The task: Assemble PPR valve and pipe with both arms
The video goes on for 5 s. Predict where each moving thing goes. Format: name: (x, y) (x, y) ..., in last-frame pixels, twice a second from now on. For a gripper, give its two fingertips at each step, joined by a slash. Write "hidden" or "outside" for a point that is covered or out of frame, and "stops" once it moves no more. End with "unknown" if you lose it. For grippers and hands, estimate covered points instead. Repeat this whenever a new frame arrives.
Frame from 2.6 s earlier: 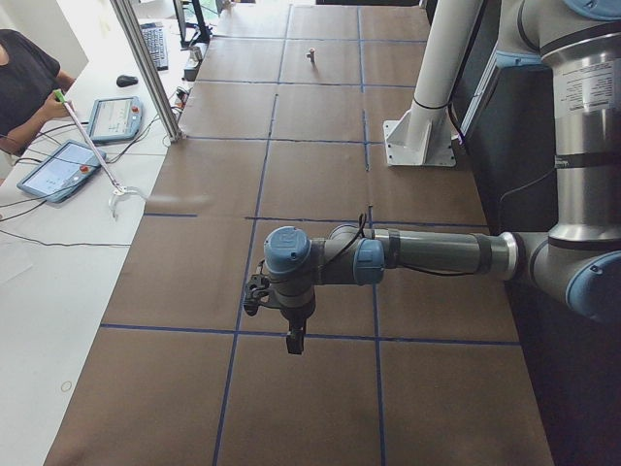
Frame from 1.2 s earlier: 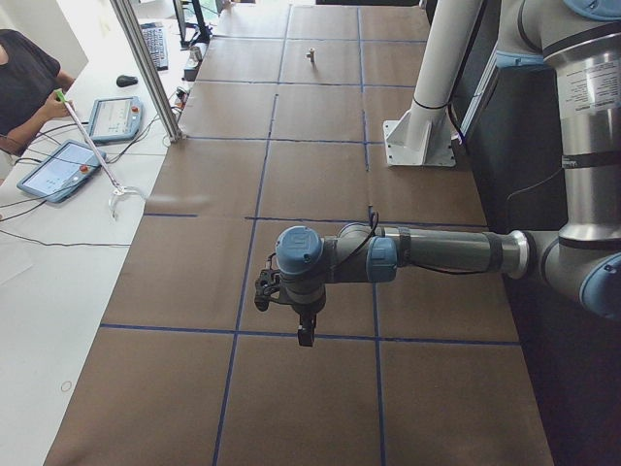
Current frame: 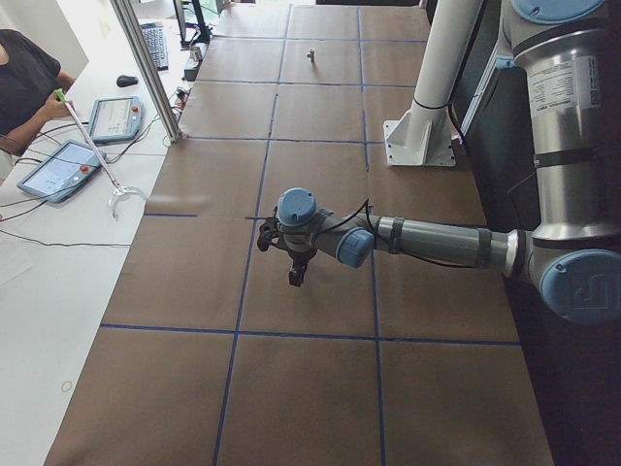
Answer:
white and brass PPR valve: hidden hidden hidden (301, 252) (301, 251) (300, 250) (300, 249) (301, 209) (302, 162) (304, 122) (307, 127)
robot's left gripper: (301, 280)/(310, 252) (301, 261)/(310, 236) (301, 255)/(309, 234) (300, 256)/(308, 237) (300, 255)/(307, 238) (297, 253)/(303, 239) (296, 247)/(299, 239) (285, 207)/(287, 199) (300, 140)/(301, 133) (302, 119)/(303, 113) (305, 125)/(306, 120)

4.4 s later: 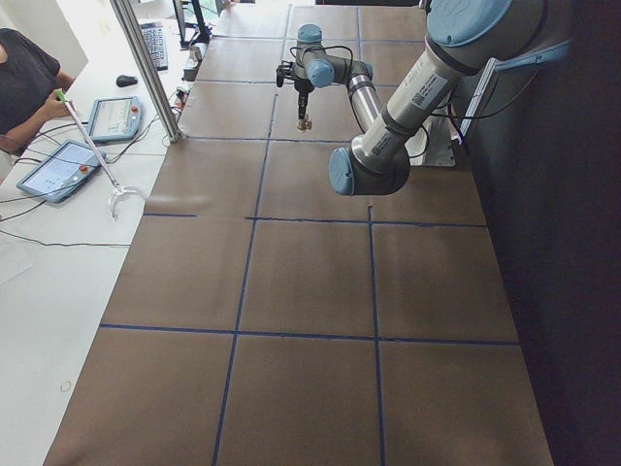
robot's left gripper: (302, 119)/(303, 113) (305, 125)/(305, 119) (307, 127)/(308, 122) (308, 128)/(308, 122) (308, 128)/(309, 115) (312, 122)/(314, 107) (314, 123)/(316, 107) stops
robot's right gripper: (326, 4)/outside (326, 4)/outside (326, 5)/outside (326, 5)/outside (325, 6)/(321, 1) (324, 16)/(320, 11) (317, 36)/(313, 28) (313, 53)/(308, 45) (313, 57)/(308, 50) (311, 57)/(309, 54) (309, 59)/(308, 57)

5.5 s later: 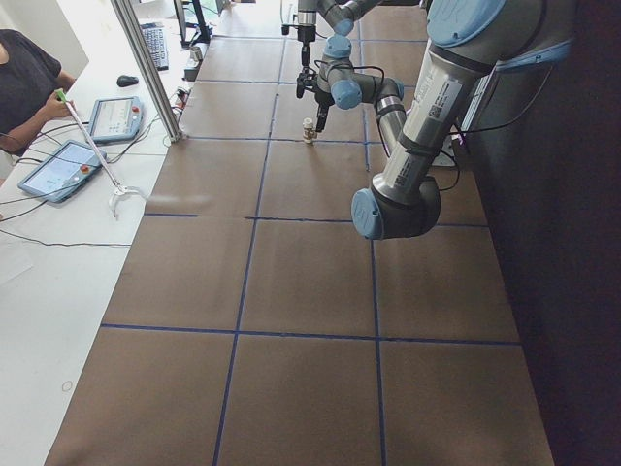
small metal pipe fitting: (305, 71) (309, 87) (311, 101) (309, 107) (308, 112) (308, 114) stops
robot's left gripper: (318, 133)/(321, 115) (322, 150)/(324, 132) (324, 154)/(325, 136) (325, 154)/(326, 136) (325, 154)/(326, 136) (326, 154)/(326, 135) (326, 153)/(326, 134) (326, 153)/(326, 134) (326, 153)/(326, 134) (326, 153)/(326, 134) (327, 163)/(329, 144)
robot's right gripper: (305, 77)/(305, 76) (307, 100)/(309, 99) (312, 115)/(315, 112) (311, 118)/(314, 114) (309, 117)/(312, 114) (308, 117)/(311, 114) (307, 118)/(310, 115) (307, 118)/(310, 115) (306, 120)/(312, 113) (305, 110)/(314, 101) (312, 73)/(319, 66)

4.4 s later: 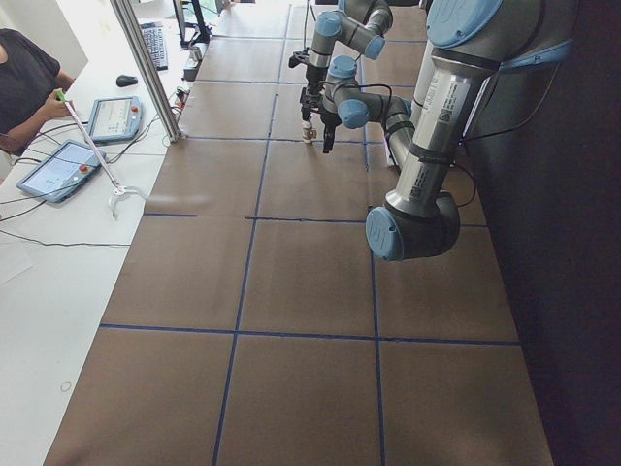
robot's left gripper: (326, 153)/(326, 134) (327, 161)/(328, 143) (329, 181)/(334, 163) (323, 213)/(331, 192) (319, 264)/(331, 237) (320, 319)/(328, 286) (320, 325)/(327, 291) (321, 325)/(328, 291) (323, 324)/(329, 291) (325, 327)/(331, 293) (327, 331)/(333, 297)
robot's right gripper: (305, 113)/(313, 105) (312, 77)/(320, 70) (310, 42)/(314, 33) (315, 13)/(313, 4) (319, 1)/outside outside outside outside (320, 1)/outside stops

